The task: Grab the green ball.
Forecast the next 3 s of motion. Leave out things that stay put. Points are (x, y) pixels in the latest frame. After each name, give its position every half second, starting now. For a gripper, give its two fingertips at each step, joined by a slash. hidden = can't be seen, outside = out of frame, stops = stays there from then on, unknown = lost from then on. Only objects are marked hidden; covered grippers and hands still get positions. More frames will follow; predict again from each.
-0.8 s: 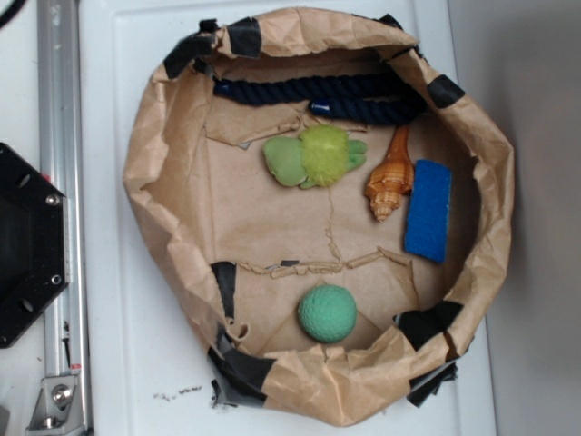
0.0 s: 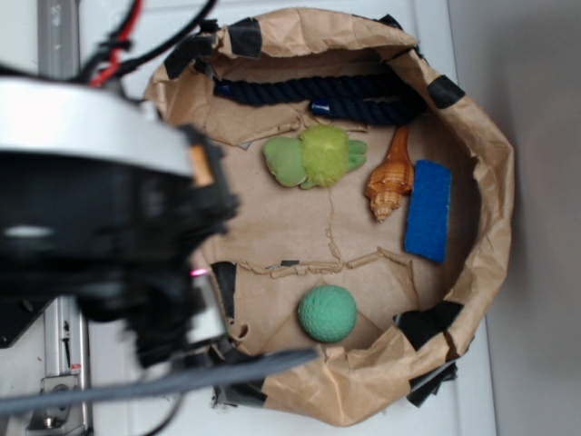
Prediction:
robot's right gripper: (145, 160)/(183, 289) (236, 172)/(309, 244) (286, 264)/(362, 310) (315, 306)/(370, 343) (310, 260)/(342, 298) (279, 141)/(301, 197) (275, 113)/(286, 176)

